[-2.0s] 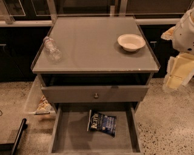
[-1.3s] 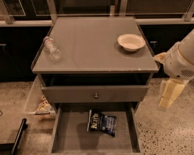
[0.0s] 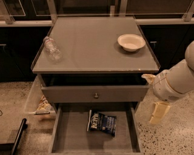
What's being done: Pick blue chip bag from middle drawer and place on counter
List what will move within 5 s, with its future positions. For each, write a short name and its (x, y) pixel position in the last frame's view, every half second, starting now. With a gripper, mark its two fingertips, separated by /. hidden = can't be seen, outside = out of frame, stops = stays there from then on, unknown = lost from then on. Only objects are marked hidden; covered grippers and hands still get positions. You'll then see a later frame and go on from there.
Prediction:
robot gripper: (142, 76)/(152, 124) (137, 84)/(145, 131) (133, 91)/(139, 135) (130, 96)/(135, 139) (129, 100)/(132, 142) (123, 104)/(125, 145) (116, 107)/(118, 146) (112, 110)/(113, 147) (109, 112)/(110, 147) (107, 110)/(108, 143) (105, 109)/(105, 140)

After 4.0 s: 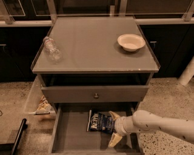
blue chip bag: (102, 123) (102, 123) (102, 123) (102, 123) (102, 123) (101, 123) (101, 122) (101, 123) (103, 121) (105, 117) (106, 115)
robot gripper: (109, 112)/(110, 147) (107, 110)/(108, 143) (105, 109)/(105, 140) (103, 109)/(103, 138) (100, 112)/(101, 136) (100, 114)/(101, 132) (100, 116)/(100, 129) (100, 117)/(100, 127) (102, 114)/(102, 125) (104, 110)/(105, 121) (105, 108)/(106, 119)

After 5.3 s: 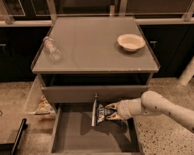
blue chip bag: (106, 114) (107, 108) (107, 101) (106, 92) (101, 81) (96, 67) (94, 51) (92, 46) (95, 43) (99, 40) (101, 38)
robot gripper: (105, 107)/(106, 118) (105, 101)/(107, 113) (104, 93)/(107, 106) (103, 84)/(106, 97) (98, 72)/(102, 86) (94, 57)/(98, 72) (92, 40)/(96, 56) (90, 36)/(94, 52) (94, 34)/(97, 49) (98, 31)/(99, 46) (101, 30)/(101, 44)

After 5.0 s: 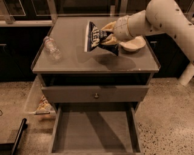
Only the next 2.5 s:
blue chip bag: (101, 38) (105, 41) (106, 42) (106, 42) (106, 43) (107, 45)
robot gripper: (101, 30)/(101, 44) (104, 33)/(104, 46) (106, 35)/(106, 47) (106, 35)/(106, 47) (106, 35)/(106, 48) (109, 24)/(109, 57)

